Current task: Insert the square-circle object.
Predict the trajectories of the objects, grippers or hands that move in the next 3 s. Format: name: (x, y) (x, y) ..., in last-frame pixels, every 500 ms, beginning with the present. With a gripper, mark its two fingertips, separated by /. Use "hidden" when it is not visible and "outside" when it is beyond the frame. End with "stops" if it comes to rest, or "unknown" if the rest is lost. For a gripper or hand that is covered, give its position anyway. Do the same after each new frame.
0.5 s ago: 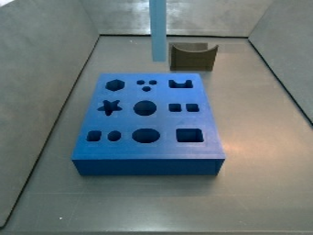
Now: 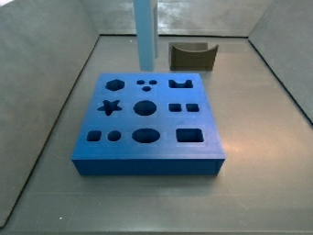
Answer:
light blue square-circle peg: (146, 20) (143, 26) (140, 32) (136, 38) (110, 54) (91, 77) (89, 92)
robot gripper: outside outside outside (135, 13)/(130, 8) (103, 41)/(103, 33) (80, 70)/(84, 61) (81, 86)/(85, 77)

